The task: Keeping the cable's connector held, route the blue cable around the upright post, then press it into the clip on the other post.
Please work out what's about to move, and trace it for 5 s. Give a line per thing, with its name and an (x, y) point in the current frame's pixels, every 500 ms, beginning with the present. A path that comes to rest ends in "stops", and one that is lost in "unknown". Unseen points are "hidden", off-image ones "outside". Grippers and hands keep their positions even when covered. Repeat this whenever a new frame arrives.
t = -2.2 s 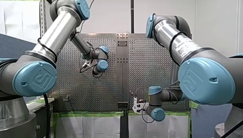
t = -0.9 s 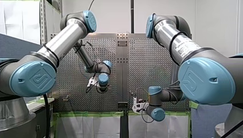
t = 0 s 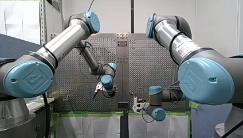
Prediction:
thin blue cable with connector: (93, 79) (93, 80) (93, 82) (93, 82) (94, 83) (94, 83) (94, 84) (95, 84) stops
robot's left gripper: (114, 94) (117, 97) (122, 99) (124, 99) (124, 98) (124, 98) (125, 96) (126, 96) (126, 97) (126, 96) (125, 95)
robot's right gripper: (142, 103) (141, 103) (141, 103) (141, 103) (141, 103) (142, 103) (144, 102) (147, 101) (148, 99) (150, 98) (153, 97)

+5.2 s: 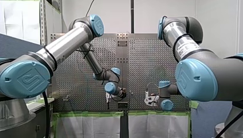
thin blue cable with connector: (96, 86) (97, 86) (97, 87) (98, 88) (98, 89) (98, 91) (99, 94) (99, 98) (100, 103) (103, 108) (106, 114)
robot's right gripper: (154, 97) (155, 97) (154, 97) (154, 95) (154, 95) (154, 95) (154, 94) (155, 93) (157, 92) (159, 91) (160, 90)

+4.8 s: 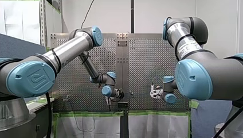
thin blue cable with connector: (104, 111) (108, 118) (107, 120) (110, 119) (113, 119) stops
robot's left gripper: (124, 95) (122, 95) (121, 98) (122, 98) (125, 92) (127, 95) (130, 94) (130, 94) (127, 95) (128, 89) (122, 81)

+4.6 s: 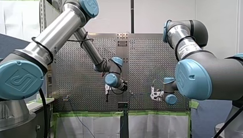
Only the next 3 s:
robot's left gripper: (127, 87) (121, 80) (116, 75) (111, 73) stops

